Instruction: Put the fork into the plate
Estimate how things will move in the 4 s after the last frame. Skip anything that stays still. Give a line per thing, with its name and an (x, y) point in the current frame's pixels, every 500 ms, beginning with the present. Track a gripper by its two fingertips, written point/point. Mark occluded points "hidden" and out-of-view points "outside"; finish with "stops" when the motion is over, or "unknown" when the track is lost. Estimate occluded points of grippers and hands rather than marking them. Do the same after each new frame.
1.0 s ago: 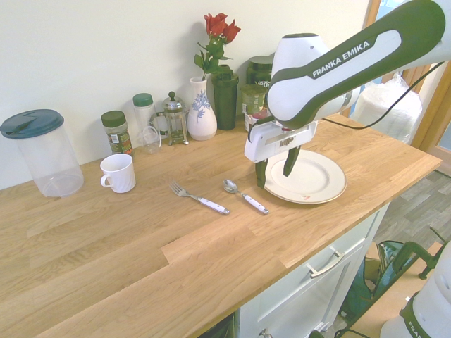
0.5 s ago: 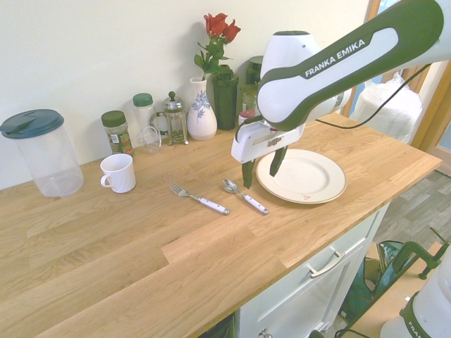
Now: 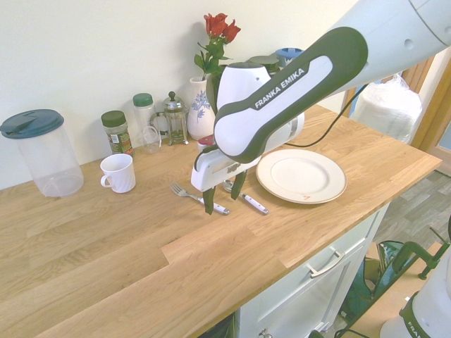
white-handled fork: (200, 199) (200, 199) (200, 199) (200, 199) (198, 200) (202, 177) (238, 151) (286, 163) (294, 170)
robot gripper: (209, 214)/(234, 199) (198, 217)/(220, 200) (202, 216)/(218, 204) (207, 213)/(216, 205) (209, 212)/(215, 207) (212, 190)/(218, 184) (247, 163)/(252, 158) (296, 174)/(302, 170) (304, 181)/(310, 177)

